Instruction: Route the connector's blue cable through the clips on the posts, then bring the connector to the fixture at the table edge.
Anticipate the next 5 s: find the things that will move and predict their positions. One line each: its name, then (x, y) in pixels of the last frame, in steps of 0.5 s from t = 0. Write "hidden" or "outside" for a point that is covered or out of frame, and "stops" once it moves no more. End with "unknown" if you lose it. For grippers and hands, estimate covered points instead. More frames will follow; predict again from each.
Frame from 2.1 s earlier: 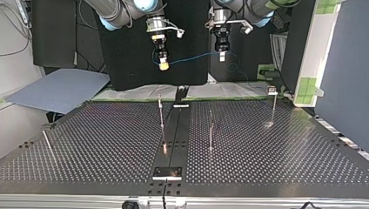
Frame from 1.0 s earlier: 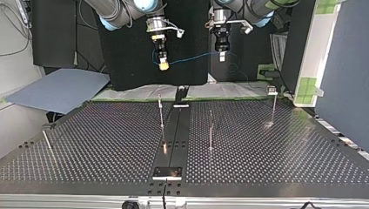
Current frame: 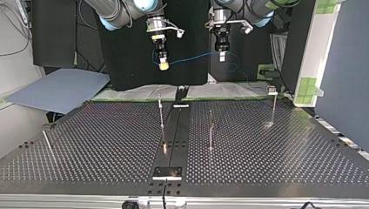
blue cable with connector: (208, 54) (208, 54) (208, 54) (208, 53) (209, 53) (209, 53) (207, 61) (206, 70) (204, 78) (201, 86) (201, 97)
robot's left gripper: (222, 60) (222, 60) (222, 60) (223, 60) (223, 60) (223, 60) (216, 62) (218, 77) (225, 84) (228, 93) (233, 109)
robot's right gripper: (165, 66) (165, 66) (165, 66) (165, 64) (165, 61) (165, 61) (164, 66) (161, 74) (152, 89) (140, 94) (141, 98)

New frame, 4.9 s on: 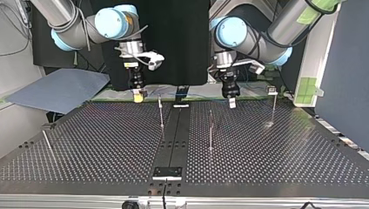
blue cable with connector: (201, 96) (201, 101) (200, 106) (200, 109) (200, 113) (200, 119) stops
robot's left gripper: (233, 107) (235, 115) (237, 120) (234, 126) (233, 133) (236, 137) (237, 139) (234, 139) (234, 140) (235, 142) (238, 140)
robot's right gripper: (141, 97) (137, 103) (137, 107) (134, 110) (135, 115) (134, 124) (137, 130) (135, 133) stops

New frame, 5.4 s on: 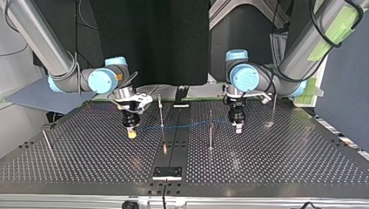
robot's left gripper: (237, 128) (228, 117) (224, 105) (219, 106) (218, 105) (217, 105) (209, 107) (192, 107) (177, 106) (186, 112) (195, 116)

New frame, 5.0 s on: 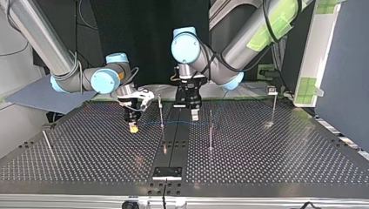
blue cable with connector: (202, 124) (202, 124) (202, 124) (202, 124) (202, 124) (202, 123) (203, 118) (204, 112) (205, 110) (207, 110) (208, 112)
robot's left gripper: (195, 116) (189, 121) (194, 128) (195, 132) (197, 133) (197, 132) (196, 124) (196, 111) (189, 104) (186, 96) (183, 92)
robot's right gripper: (136, 126) (136, 127) (136, 127) (136, 127) (136, 127) (137, 126) (136, 122) (136, 114) (135, 109) (141, 100) (144, 91)

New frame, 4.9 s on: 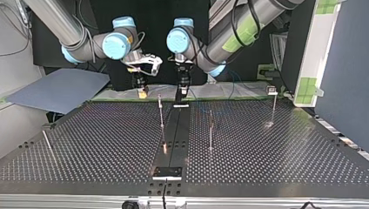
blue cable with connector: (208, 111) (208, 112) (206, 110) (205, 109) (203, 108) (202, 108) (200, 109) (200, 111) (200, 114) stops
robot's left gripper: (184, 93) (182, 89) (181, 88) (176, 92) (173, 93) (172, 96) (171, 101) (172, 104) (174, 113) (177, 116) (177, 116)
robot's right gripper: (144, 92) (142, 88) (137, 91) (134, 92) (130, 96) (126, 99) (122, 100) (121, 101) (120, 103) (119, 105) (119, 109)

